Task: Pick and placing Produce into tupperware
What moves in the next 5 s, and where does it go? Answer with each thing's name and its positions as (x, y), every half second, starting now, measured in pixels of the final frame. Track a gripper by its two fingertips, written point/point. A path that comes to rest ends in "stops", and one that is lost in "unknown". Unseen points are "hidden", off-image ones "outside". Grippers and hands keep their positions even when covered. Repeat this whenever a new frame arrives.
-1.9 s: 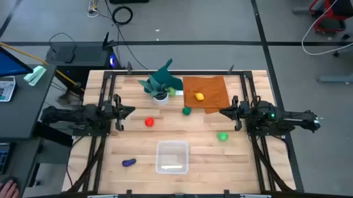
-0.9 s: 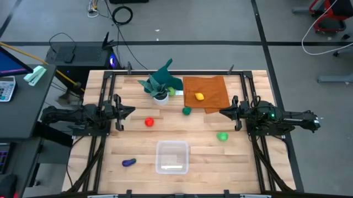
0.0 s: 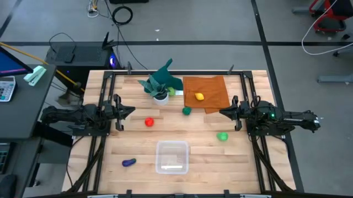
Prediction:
robot's left gripper: (135, 108)/(135, 109) (135, 108)/(135, 109) (135, 108)/(135, 109) (135, 108)/(135, 109) (135, 108)/(135, 109) (135, 108)/(135, 109) (135, 108)/(135, 108) (128, 92)/(128, 92) stops
robot's right gripper: (219, 111)/(219, 111) (219, 112)/(219, 112) (219, 111)/(219, 111) (219, 111)/(219, 111) (219, 111)/(219, 111) (219, 111)/(219, 111) (219, 111)/(219, 111) (223, 97)/(223, 97) stops

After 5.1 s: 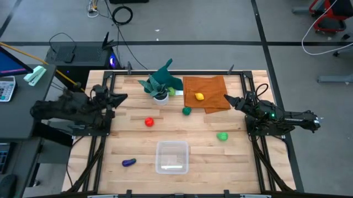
robot's left gripper: (128, 95)/(128, 96) (139, 118)/(139, 119) (143, 145)/(144, 146) (135, 157)/(135, 158) (127, 164)/(128, 165) (128, 175)/(128, 177) (127, 168)/(131, 178) (118, 162)/(125, 174) (120, 166)/(129, 177) (119, 155)/(127, 166) (116, 154)/(124, 164)
robot's right gripper: (224, 95)/(224, 95) (224, 95)/(224, 95) (217, 105)/(217, 105) (216, 110)/(216, 110) (216, 110)/(216, 110) (216, 110)/(216, 110) (216, 112)/(216, 112) stops

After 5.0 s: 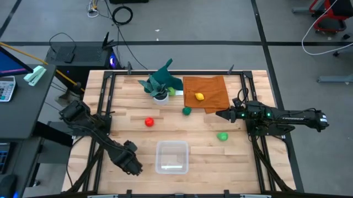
purple toy eggplant: hidden hidden hidden hidden hidden hidden hidden hidden (151, 158) (159, 153) (170, 146)
robot's left gripper: (116, 154)/(124, 164) (114, 155)/(123, 163) (118, 158)/(126, 165) (118, 158)/(125, 165) (118, 158)/(123, 163) (120, 159)/(123, 162) (124, 162)/(127, 165) (140, 161)/(142, 162) (148, 160)/(150, 161) (159, 155)/(161, 155) (169, 144)/(171, 146)

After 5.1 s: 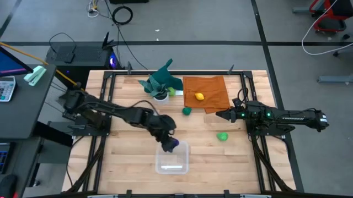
purple toy eggplant: (173, 145) (173, 150) hidden hidden hidden hidden hidden hidden hidden hidden (169, 152)
robot's left gripper: (172, 144)/(174, 147) (170, 149)/(171, 153) (166, 148)/(167, 152) (167, 147)/(168, 152) (169, 149)/(169, 154) (170, 150)/(170, 154) (170, 149)/(170, 156) (167, 147)/(168, 153) (174, 137)/(176, 142) (159, 117)/(161, 121) (142, 108)/(145, 111)

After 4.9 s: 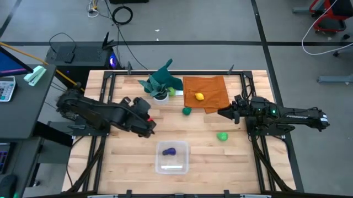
robot's left gripper: (144, 108)/(147, 111) (137, 115)/(140, 117) (140, 113)/(143, 115) (140, 107)/(149, 110) (141, 113)/(152, 118) (142, 119)/(154, 124) (146, 121)/(156, 126) stops

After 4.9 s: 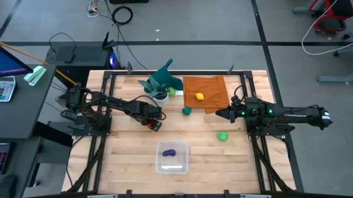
red toy tomato: (149, 123) (151, 123) (156, 123) (166, 126) (175, 135) (178, 147) (177, 154) (177, 157) hidden hidden hidden
robot's left gripper: (147, 123)/(154, 127) (148, 124)/(155, 128) (154, 121)/(161, 126) (163, 128)/(170, 133) (173, 131)/(180, 136) (178, 148)/(185, 152) (176, 154)/(182, 160) (178, 152)/(183, 162) (171, 153)/(173, 163) (170, 154)/(172, 164) (168, 153)/(173, 161)
robot's right gripper: (215, 113)/(216, 112) (215, 113)/(216, 112) (215, 113)/(216, 112) (215, 113)/(216, 112) (216, 118)/(216, 117) (217, 122)/(217, 121) (218, 128)/(218, 128) (220, 133)/(219, 132) (220, 136)/(220, 135) stops

